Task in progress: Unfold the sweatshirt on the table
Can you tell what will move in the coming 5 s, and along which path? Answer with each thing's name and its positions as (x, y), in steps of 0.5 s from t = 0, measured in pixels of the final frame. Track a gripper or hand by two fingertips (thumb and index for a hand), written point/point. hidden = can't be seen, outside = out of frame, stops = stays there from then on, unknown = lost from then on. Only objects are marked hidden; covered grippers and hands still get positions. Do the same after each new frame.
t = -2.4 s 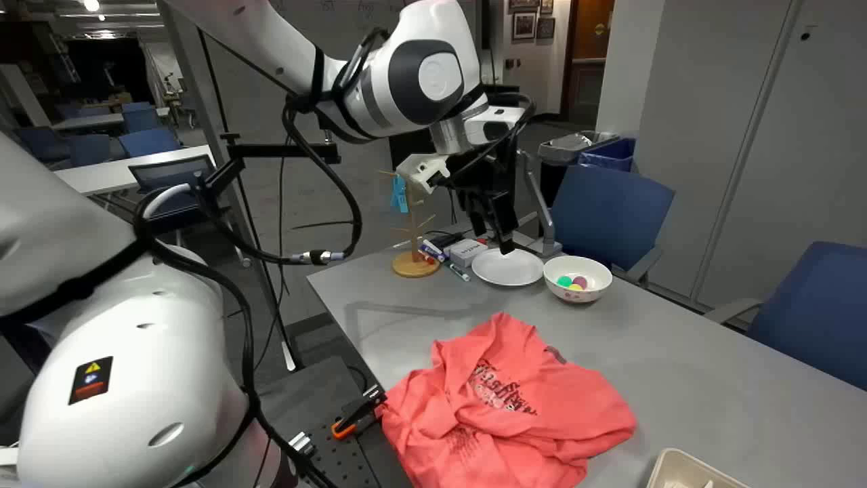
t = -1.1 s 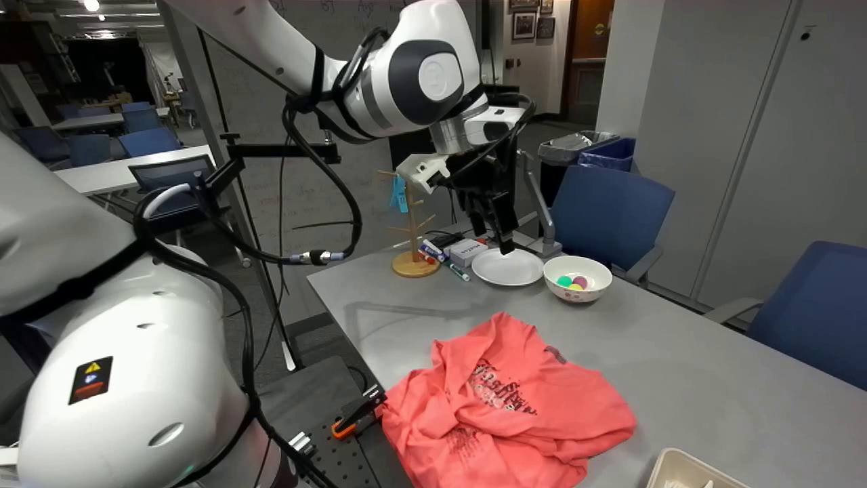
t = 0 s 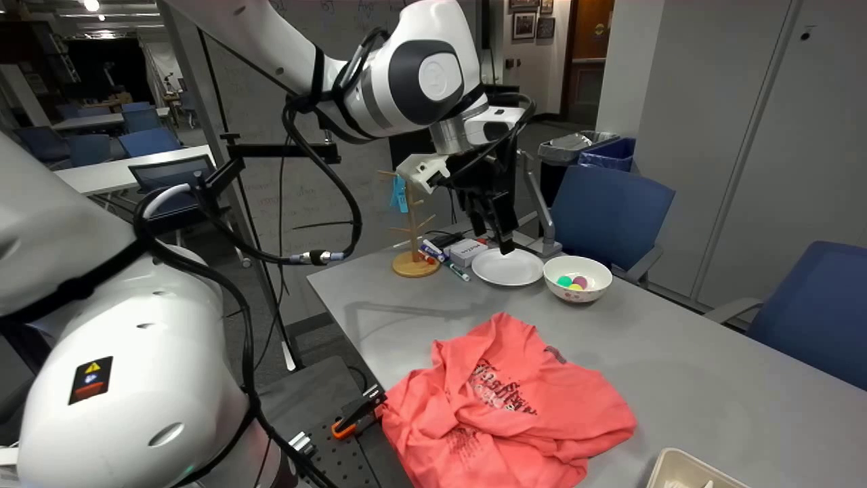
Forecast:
gripper: (508, 250)/(484, 234) (508, 250)/(483, 234) (506, 234)/(484, 219) (504, 247)/(483, 231) (478, 306)/(459, 286) (477, 328)/(459, 306) (474, 331)/(447, 308) (471, 346)/(440, 323) (472, 351)/(438, 333) (471, 383)/(432, 367) (471, 400)/(435, 387)

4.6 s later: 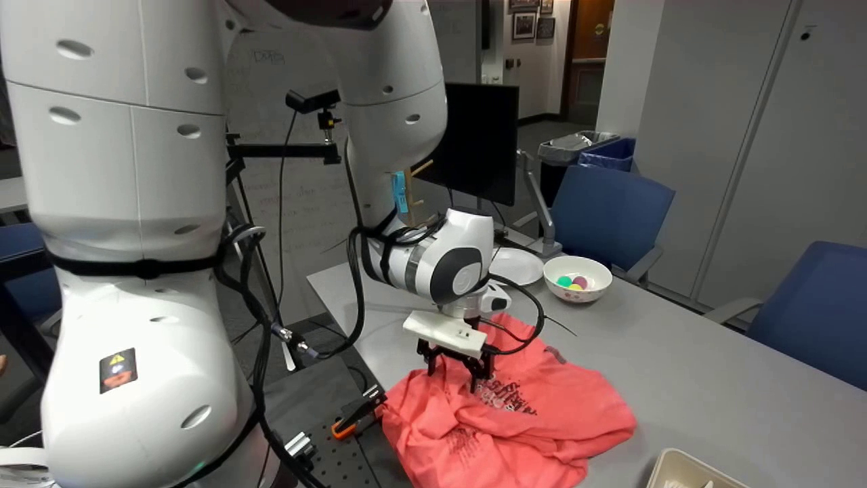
coral pink sweatshirt: (501, 411) (501, 411) (501, 411) (500, 410) (496, 408) (487, 402) stops
operator's hand: (3, 358)/(3, 366) (5, 363)/(9, 371) (5, 363)/(9, 371) outside outside (3, 243)/(15, 245) (7, 248)/(23, 236) (12, 275)/(29, 276) (18, 287)/(39, 286) (25, 298)/(51, 285) (30, 306)/(59, 291)
gripper: (472, 388)/(433, 373) (470, 401)/(436, 389) (460, 403)/(446, 397) (459, 394)/(455, 393) (468, 346)/(465, 345) (472, 314)/(469, 313) (474, 293)/(464, 289) (481, 301)/(452, 289) (482, 330)/(447, 315) (498, 337)/(461, 331) (501, 338)/(465, 336)

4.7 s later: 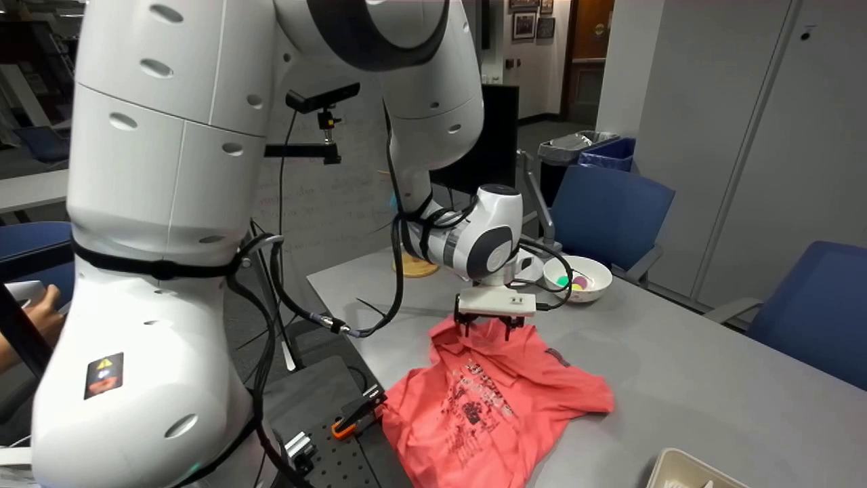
operator's hand: (27, 304)/(54, 287) (32, 309)/(63, 295) outside outside outside outside outside outside outside outside (6, 388)/(24, 364)
gripper: (505, 337)/(469, 334) (496, 339)/(462, 337) (483, 348)/(469, 347) (492, 358)/(490, 358) (520, 348)/(517, 348) (556, 341)/(553, 341) (584, 338)/(580, 338) (592, 347)/(559, 354) (557, 358)/(509, 355) (522, 382)/(482, 373) (515, 398)/(478, 392)

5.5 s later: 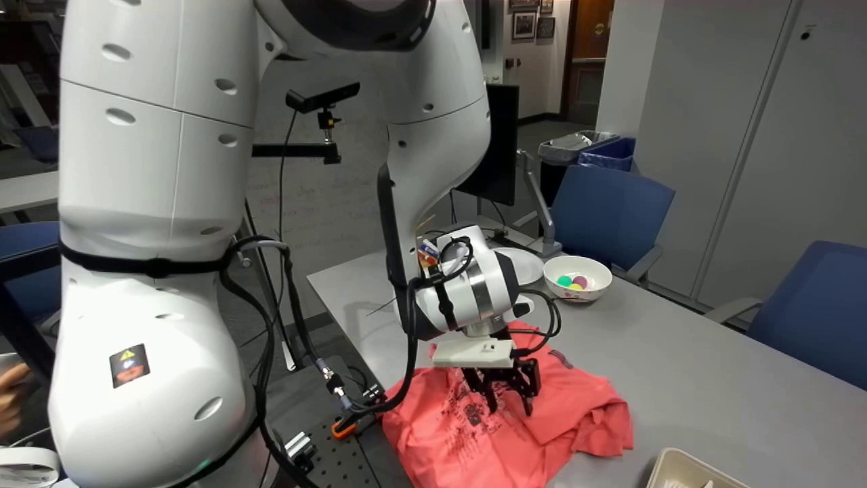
coral pink sweatshirt: (500, 409) (500, 409) (500, 409) (501, 409) (503, 409) (508, 409) (508, 409) (522, 415) (521, 415) (514, 414) (508, 413)
gripper: (527, 411)/(494, 408) (537, 406)/(508, 405) (526, 412)/(522, 412) (529, 413)/(528, 413) (599, 378)/(598, 378) (644, 385)/(643, 387) (645, 386)/(644, 387) (736, 411)/(734, 413) (826, 480)/(823, 483) (858, 436)/(824, 478) (842, 346)/(785, 407)

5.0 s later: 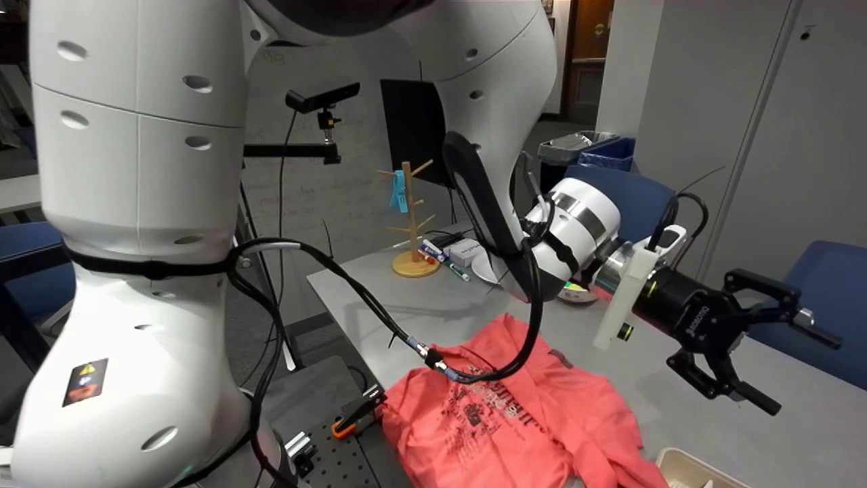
operator's hand: outside outside outside outside outside outside outside (10, 354)/(47, 337) (8, 376)/(29, 367) (5, 387)/(22, 379) outside
gripper: (842, 346)/(785, 407) (820, 307)/(742, 354) (719, 335)/(651, 350) (645, 373)/(590, 368) (640, 374)/(586, 369) (623, 369)/(572, 361) (596, 390)/(545, 380) (587, 387)/(540, 381) (581, 395)/(535, 393) (576, 411)/(535, 411) (567, 420)/(546, 420)

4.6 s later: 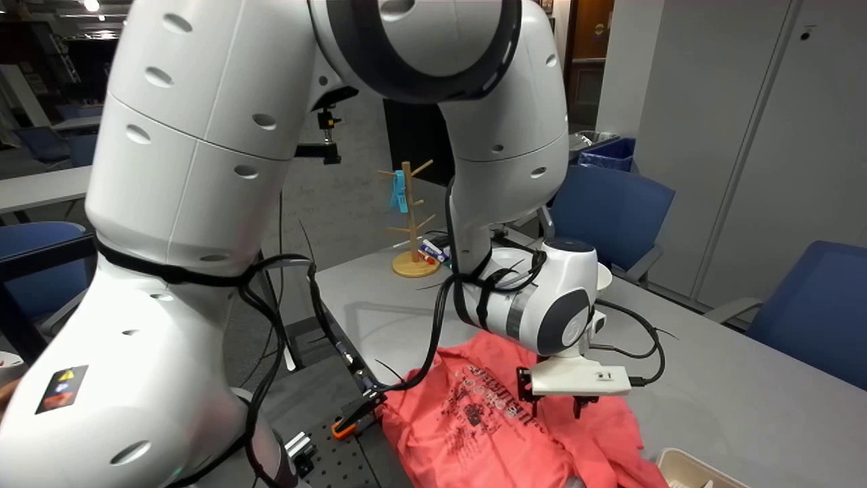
gripper: (574, 414)/(535, 413) (564, 419)/(550, 420) (566, 397)/(564, 397) (535, 322)/(533, 322) (489, 271)/(487, 271) (452, 249)/(451, 249) (439, 248)/(422, 246) (457, 248)/(423, 244) (484, 266)/(446, 259) (500, 254)/(457, 247) (496, 240)/(450, 234)

